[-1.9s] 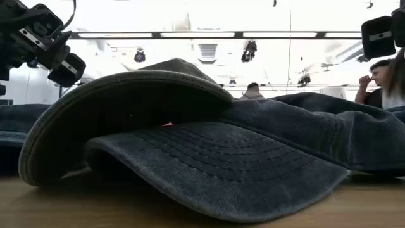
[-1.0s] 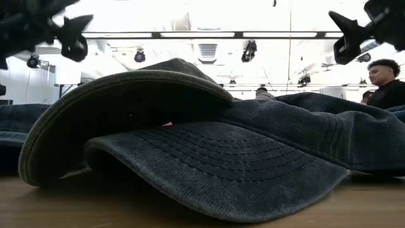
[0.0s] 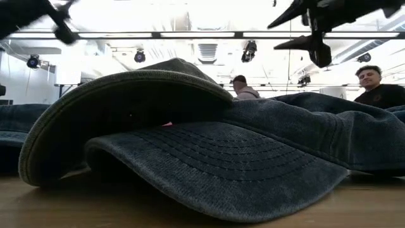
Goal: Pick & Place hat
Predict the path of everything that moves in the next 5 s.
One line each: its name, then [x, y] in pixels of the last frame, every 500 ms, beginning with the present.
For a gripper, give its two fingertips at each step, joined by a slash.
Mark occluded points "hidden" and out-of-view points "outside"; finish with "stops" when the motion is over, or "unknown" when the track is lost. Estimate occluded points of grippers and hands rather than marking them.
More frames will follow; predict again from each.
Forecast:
olive green cap: [127, 117] [127, 117] [127, 117] [127, 117] [127, 111] [128, 97] [130, 82] [149, 61] [189, 41] [225, 33] [209, 35]
blue denim cap: [259, 155] [259, 155] [259, 155] [259, 155] [262, 154] [267, 153] [272, 151] [274, 151] [298, 144] [332, 135] [332, 135]
robot's left gripper: outside [92, 53]/[91, 34] [79, 77]/[62, 69] [68, 123]/[42, 122] [90, 138]/[66, 138] [96, 145]/[74, 148] [124, 129]/[109, 130] [137, 97]/[127, 94] [105, 6]/outside outside outside
robot's right gripper: [266, 33]/[272, 51] [286, 47]/[300, 67] outside/[290, 37] [207, 46]/[231, 88] [205, 80]/[229, 111] [201, 18]/[216, 56] [184, 20]/[187, 28] outside/[182, 7] [228, 11]/[228, 11] [255, 26]/[255, 26] [256, 46]/[255, 46]

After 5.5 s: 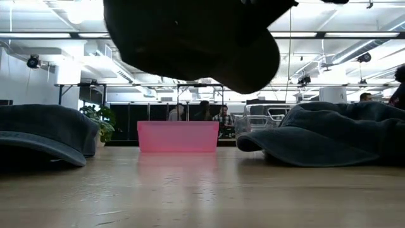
olive green cap: [193, 37] [189, 49] [212, 113] [215, 129] [215, 133] [221, 136] [232, 139] [243, 141] [241, 140] [232, 136] [222, 132]
robot's left gripper: outside [157, 27]/[152, 23] [169, 136]/[165, 147] [164, 128]/[159, 138] [132, 91]/[127, 94] [154, 105]/[151, 106] [168, 152]/[168, 157] [170, 86]/[163, 81] [188, 91]/[184, 86] [205, 175]/[206, 178] [185, 157]/[179, 160]
robot's right gripper: [242, 44]/[242, 44] [235, 61]/[235, 61] [284, 94]/[279, 93] [333, 70]/[304, 70] [216, 7]/[206, 29] [226, 140]/[225, 140] [314, 180]/[313, 180] [242, 77]/[241, 77] [218, 146]/[218, 146] [244, 149]/[244, 149] [239, 103]/[239, 103]

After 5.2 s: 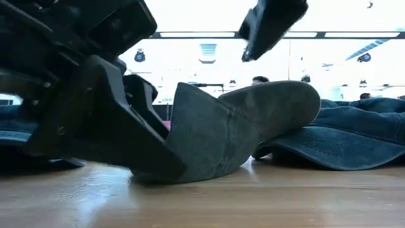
olive green cap: [218, 130] [218, 130] [216, 127] [215, 101] [247, 47] [277, 92] [287, 107] [287, 111] stops
robot's left gripper: [190, 139]/[185, 142] [160, 82]/[150, 79] [137, 56]/[124, 48] [131, 52]/[121, 44] [123, 37]/[123, 34] [120, 33]/[122, 29] [122, 36]/[124, 33] [119, 38]/[120, 36] [105, 46]/[104, 45] [104, 58]/[104, 60] [104, 69]/[105, 72]
robot's right gripper: [260, 57]/[260, 58] [326, 71]/[301, 73] [322, 114]/[298, 110] [278, 77]/[278, 77] [270, 19]/[270, 19] [293, 77]/[293, 77] [292, 83]/[292, 83] [273, 83]/[281, 84] [293, 68]/[287, 69] [314, 76]/[305, 73] [315, 102]/[308, 97]

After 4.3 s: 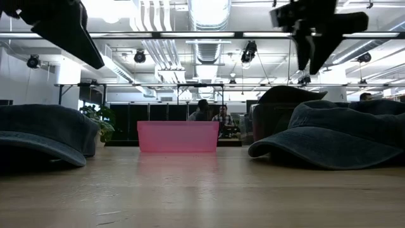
blue denim cap: [38, 136] [38, 136] [38, 136] [38, 136] [38, 136] [38, 136] [44, 135] [54, 135] [63, 135] [76, 136] [67, 135]
clear plastic bin: [287, 128] [287, 128] [287, 128] [293, 128] stops
robot's left gripper: [102, 54]/[101, 55] [103, 66]/[104, 69] [106, 70]/[108, 73] [108, 70]/[109, 73] [105, 72]/[106, 75] [106, 76]/[97, 80] outside outside outside outside [15, 136]/outside
robot's right gripper: [313, 74]/[304, 70] [327, 97]/[316, 92] [311, 101]/[309, 99] [314, 96]/[313, 95] [306, 82]/[302, 81] [344, 59]/[332, 63] [281, 19]/[284, 47] [130, 2]/[158, 56] [117, 57]/[149, 97] [131, 28]/[181, 82] [83, 94]/[130, 151]

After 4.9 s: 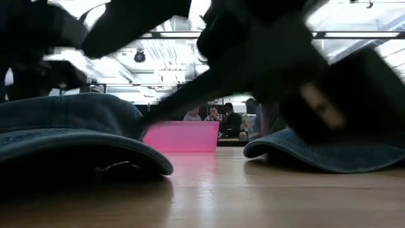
blue denim cap: [71, 137] [51, 130] [52, 110] [95, 85] [136, 34] [157, 2] [145, 1] [130, 1] [115, 1] [95, 8] [77, 14]
robot's left gripper: [22, 123]/outside outside outside [3, 65]/outside outside outside [103, 7]/outside outside outside outside outside
robot's right gripper: [95, 64]/[141, 120] [66, 104]/[94, 146] [78, 102]/[100, 133] [123, 27]/[124, 28] outside outside outside outside outside outside outside

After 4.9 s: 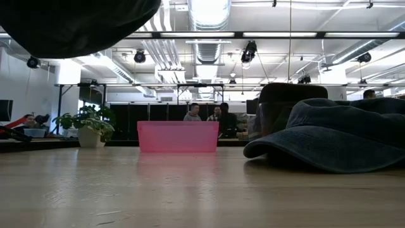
blue denim cap: [77, 14] [77, 16] [77, 18] [123, 25] [173, 59] [187, 99] [184, 109] [182, 119] [180, 124] stops
robot's left gripper: outside outside outside outside outside outside outside [87, 1]/outside [86, 5]/outside [94, 20]/[87, 12] [131, 49]/[130, 25]
robot's right gripper: outside outside outside outside [190, 46]/[190, 46] [203, 90]/[203, 90] [194, 104]/[193, 103] [183, 98]/[180, 91] [212, 77]/[211, 76] [304, 48]/[302, 57] [399, 64]/outside

